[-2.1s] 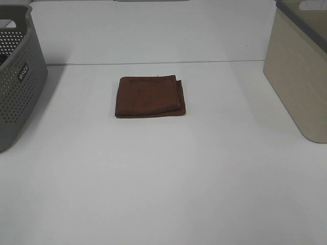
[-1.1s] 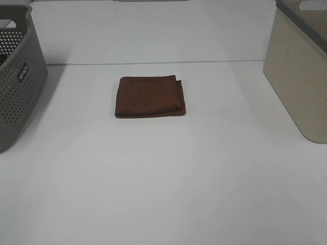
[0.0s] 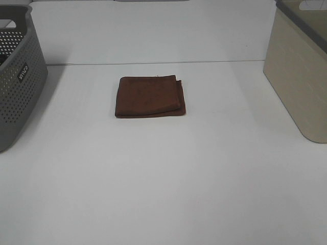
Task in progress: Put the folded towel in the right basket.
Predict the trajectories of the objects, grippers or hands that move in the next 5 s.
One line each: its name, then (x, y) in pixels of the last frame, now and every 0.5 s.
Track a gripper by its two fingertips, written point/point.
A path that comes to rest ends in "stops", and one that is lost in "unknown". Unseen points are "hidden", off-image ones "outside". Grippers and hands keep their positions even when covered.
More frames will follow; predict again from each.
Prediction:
black robot gripper: outside outside outside outside outside outside outside outside outside (203, 45)/(229, 51) (180, 81)/(202, 92)

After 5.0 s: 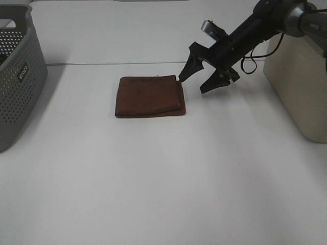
folded brown towel: (150, 97) (150, 97) (149, 97) (156, 86) (185, 37) (238, 25) (295, 26) (324, 26) hidden hidden hidden
black robot gripper: (180, 81)/(202, 92) (170, 86)/(189, 99) (163, 95)/(177, 97) (168, 81)/(172, 81) (177, 31)/(180, 32) outside outside outside outside outside outside

